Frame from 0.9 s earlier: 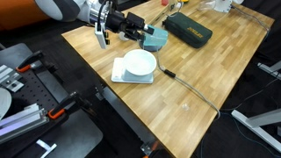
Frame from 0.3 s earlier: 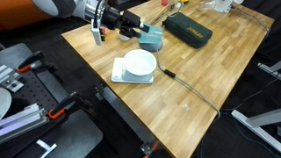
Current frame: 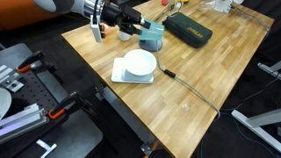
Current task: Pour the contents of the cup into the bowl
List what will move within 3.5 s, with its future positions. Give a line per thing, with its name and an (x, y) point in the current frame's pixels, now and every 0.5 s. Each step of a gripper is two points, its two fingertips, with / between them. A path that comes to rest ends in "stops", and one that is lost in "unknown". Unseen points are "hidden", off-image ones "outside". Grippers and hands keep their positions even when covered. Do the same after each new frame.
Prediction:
translucent teal cup: (152, 31) (143, 32) (130, 25) (116, 28) (107, 39) (104, 41) (103, 42) (108, 42)
gripper: (149, 27)/(144, 35) (142, 28)/(135, 35) (130, 20)/(122, 27) (117, 22)/(108, 29) (109, 35)/(97, 39) (108, 41)/(96, 45) (107, 38)/(94, 42) (116, 25)/(101, 30)

